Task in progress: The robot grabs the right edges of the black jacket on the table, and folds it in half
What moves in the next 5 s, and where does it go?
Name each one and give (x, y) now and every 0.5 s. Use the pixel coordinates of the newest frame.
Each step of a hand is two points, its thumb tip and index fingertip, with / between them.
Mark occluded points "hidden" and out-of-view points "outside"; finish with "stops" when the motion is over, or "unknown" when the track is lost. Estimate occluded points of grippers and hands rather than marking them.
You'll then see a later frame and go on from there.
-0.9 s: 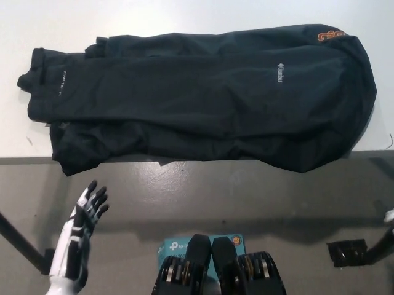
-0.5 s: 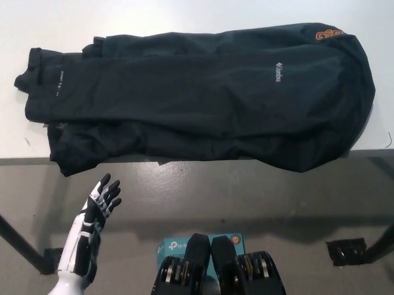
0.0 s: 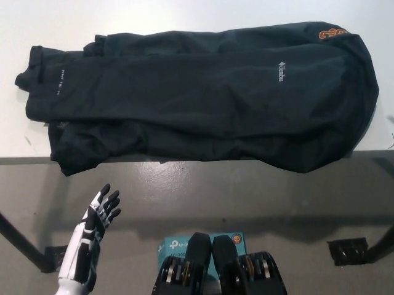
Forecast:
black jacket: (206, 97) (206, 97) (206, 97) (207, 96) (207, 96) (207, 96) (207, 96) (205, 97) (202, 97) (197, 97) (192, 96)
left robot hand: (90, 208)/(108, 184) (85, 211)/(103, 188) (82, 214)/(101, 191) (81, 215)/(100, 192) (81, 215)/(99, 192) (79, 215)/(97, 191) (77, 214)/(95, 191) (74, 216)/(92, 192) (71, 217)/(89, 194) stops
right robot hand: outside (361, 65)/(385, 46) (361, 67)/(387, 47) (364, 66)/(385, 52) (367, 69)/(388, 56) (374, 76)/(392, 61) (378, 84)/(393, 68) (375, 88)/(392, 77) (365, 88)/(389, 77) (339, 83)/(356, 70) (329, 81)/(343, 71)

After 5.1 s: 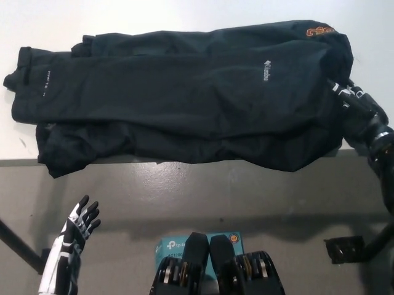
black jacket: (191, 96) (188, 96) (189, 94) (213, 89) (228, 83) (196, 84) (152, 90) (136, 95) (137, 102) stops
left robot hand: (68, 219)/(87, 196) (68, 219)/(86, 195) (68, 217)/(86, 194) (68, 216)/(87, 192) (68, 212)/(87, 189) (69, 208)/(88, 185) (74, 207)/(94, 183) (80, 207)/(99, 185) (84, 207)/(104, 185) (92, 206)/(112, 184) (92, 207)/(113, 185)
right robot hand: (328, 81)/(341, 72) (325, 65)/(334, 62) (331, 53)/(337, 51) (365, 26)/(370, 26) (382, 0)/(383, 0) (308, 1)/(312, 0) (183, 6)/(185, 0) (70, 27)/(74, 8) (50, 80)/(53, 29) (52, 58)/(47, 1) outside

